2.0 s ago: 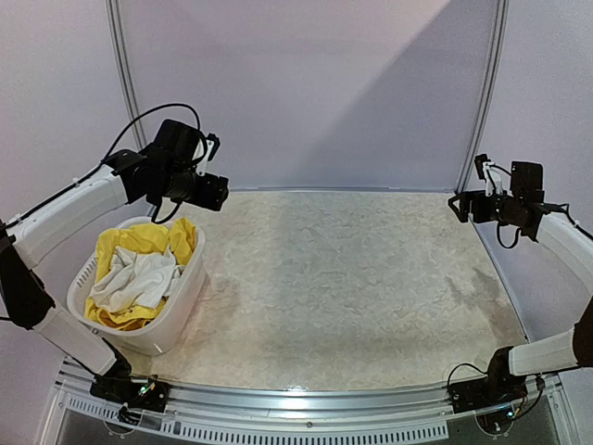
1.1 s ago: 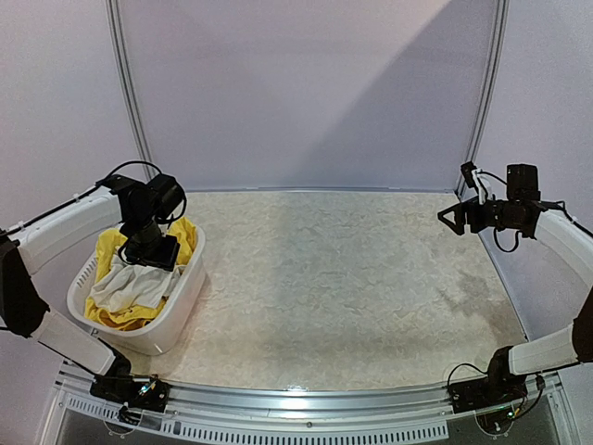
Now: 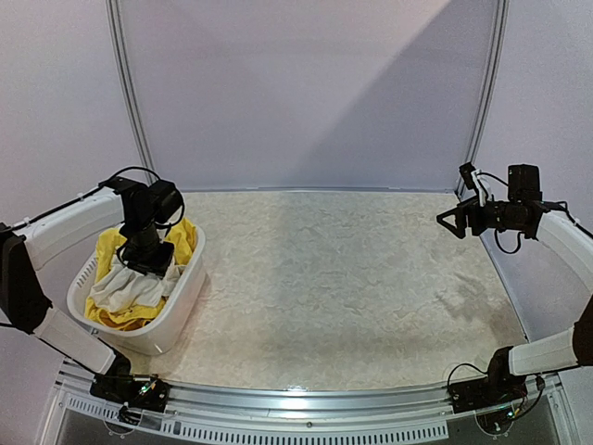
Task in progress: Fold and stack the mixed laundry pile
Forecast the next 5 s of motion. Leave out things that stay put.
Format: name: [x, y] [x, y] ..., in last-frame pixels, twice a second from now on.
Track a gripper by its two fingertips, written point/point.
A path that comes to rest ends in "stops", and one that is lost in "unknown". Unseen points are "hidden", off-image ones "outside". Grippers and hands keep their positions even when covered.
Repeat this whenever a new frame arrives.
white t-shirt: [136, 281] [144, 264] [186, 170] [316, 157] [384, 297] [384, 309] [384, 309] [384, 308] [384, 308] [385, 307] [385, 283]
robot's left gripper: [147, 273]/[163, 277] [152, 208]/[152, 208] [189, 90]/[189, 90] [333, 69]/[333, 69] [276, 180]/[294, 179] [315, 241]/[331, 249] [340, 308]/[355, 322] [350, 312]/[355, 317] [364, 289]/[386, 304] [351, 311]/[370, 325] [333, 262]/[333, 262]
robot's right gripper: [438, 219]/[458, 207] [439, 217]/[459, 204] [439, 217]/[459, 204] [440, 217]/[461, 204] [446, 211]/[468, 200] [441, 260]/[450, 244] [424, 301]/[427, 284] [424, 285]/[425, 282] [424, 270]/[424, 270] [423, 270]/[423, 269] [441, 210]/[442, 210]

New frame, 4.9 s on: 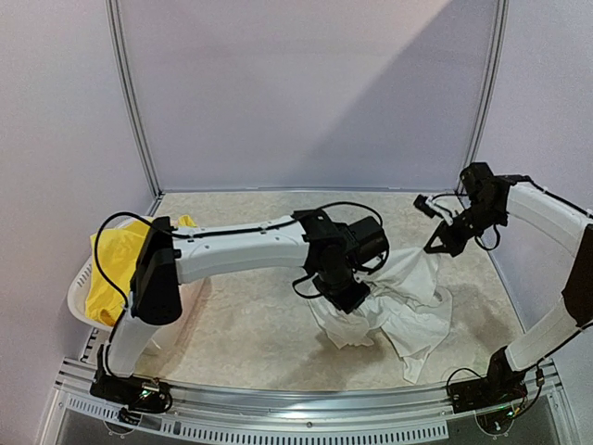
white t-shirt: [387, 304] [376, 232] [364, 232] [355, 248] [352, 291] [350, 310] stops
robot's left gripper: [348, 303]/[348, 303] [250, 136]/[250, 136] [251, 166]/[251, 166] [213, 112]/[214, 113] [256, 209]/[267, 214] [246, 209]/[262, 215] [247, 229]/[262, 236] [248, 233]/[264, 240] stops
robot's right gripper: [427, 249]/[427, 249] [472, 142]/[472, 142] [502, 130]/[503, 130] [523, 112]/[523, 112] [454, 209]/[462, 209] [463, 253]/[471, 249] [464, 289]/[470, 285] [466, 295]/[474, 291] [465, 299]/[474, 295] [464, 301]/[470, 298] [469, 289]/[470, 289]

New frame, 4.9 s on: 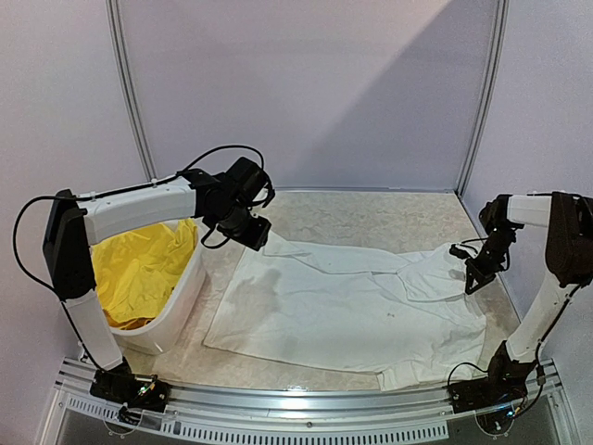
white t-shirt: [350, 310] [350, 310] [350, 309] [350, 309] [350, 309] [354, 288] [364, 284] [371, 293] [371, 299] stops
robot's left gripper: [249, 236]/[265, 243] [250, 229]/[267, 237] [251, 251]/[266, 254] [259, 254]/[272, 256] [265, 252]/[268, 252] [262, 212]/[262, 212] [258, 207]/[258, 207] [267, 266]/[277, 269] [259, 284]/[269, 287] [265, 302]/[279, 305] [271, 305]/[281, 307]
robot's right gripper: [468, 292]/[469, 292] [471, 259]/[471, 259] [465, 250]/[466, 250] [464, 250]/[465, 250] [464, 250]/[464, 250] [474, 211]/[474, 211] [483, 188]/[484, 188] [493, 217]/[494, 217] [480, 239]/[481, 239] stops

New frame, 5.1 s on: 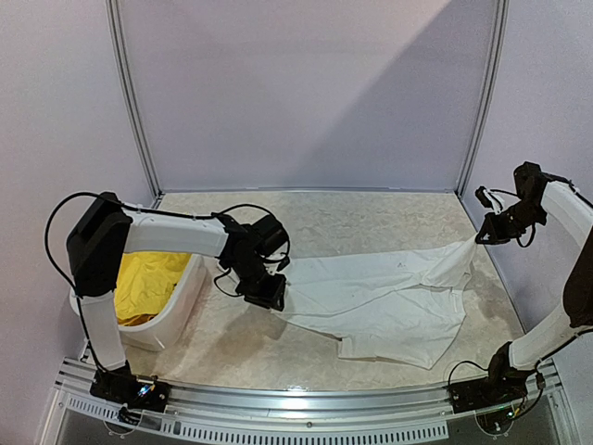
white t-shirt: [371, 299] [371, 299] [375, 285] [387, 224] [347, 170] [364, 165] [372, 207] [362, 268] [358, 249] [356, 192] [360, 175]
robot's left gripper: [271, 308]/[283, 310] [275, 311]/[282, 313] [288, 263]/[288, 263] [260, 121]/[260, 121] [227, 81]/[227, 81] [178, 44]/[178, 44] [191, 47]/[191, 47] [261, 203]/[261, 203] [253, 199]/[253, 199] [236, 125]/[236, 125] [193, 83]/[193, 83]
robot's right gripper: [478, 241]/[479, 240] [477, 242]/[478, 242] [491, 207]/[492, 207] [513, 117]/[514, 117] [531, 84]/[532, 84] [587, 47]/[588, 47] [580, 50]/[581, 50] [493, 200]/[494, 199] [465, 188]/[466, 188] [502, 109]/[503, 109] [577, 66]/[579, 66]

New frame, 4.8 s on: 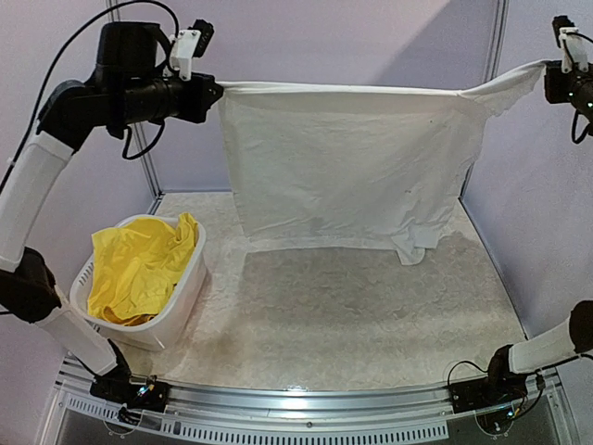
white t-shirt: [355, 161] [366, 191] [361, 257] [350, 303] [346, 287] [340, 268] [336, 250] [334, 225] [332, 201] [343, 258] [347, 284]
robot's left gripper: [221, 92]/[221, 92] [156, 52]/[156, 52] [202, 102]/[202, 102] [248, 241]/[248, 241] [242, 213]/[242, 213] [240, 212]/[240, 212] [208, 110]/[208, 110] [136, 79]/[136, 79] [115, 46]/[115, 46] [249, 179]/[249, 179] [255, 213]/[255, 213]
robot's right gripper: [548, 66]/[549, 66] outside [545, 104]/[546, 103] [474, 226]/[474, 226] [453, 186]/[454, 185] [446, 188]/[446, 188] [493, 97]/[494, 97] [563, 84]/[564, 84] outside [467, 201]/[468, 200] [460, 203]/[461, 202]

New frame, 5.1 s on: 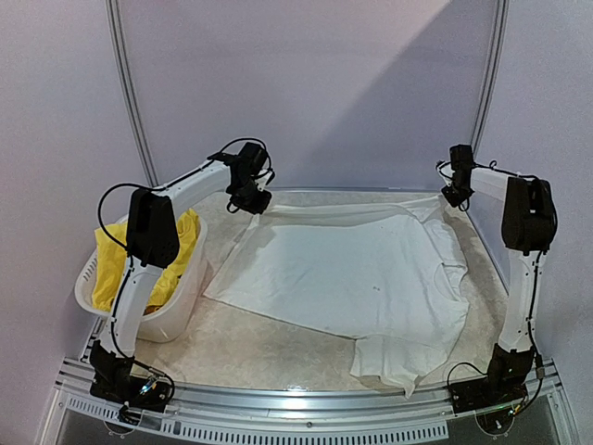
robot's left gripper: [257, 211]/[257, 211] [260, 200]/[260, 200] [260, 187]/[260, 187] [254, 188]/[254, 188] [259, 190]/[259, 190] [261, 180]/[261, 180] [258, 197]/[258, 197] [250, 220]/[250, 220] [239, 220]/[239, 220] [232, 237]/[234, 239] [225, 211]/[237, 220]
robot's right gripper: [460, 194]/[460, 193] [457, 191]/[458, 190] [455, 208]/[455, 207] [454, 211]/[455, 211] [460, 214]/[461, 214] [450, 223]/[450, 224] [448, 244]/[449, 245] [448, 257]/[449, 258] [446, 265]/[447, 266] [443, 270]/[446, 272] [455, 245]/[461, 247]

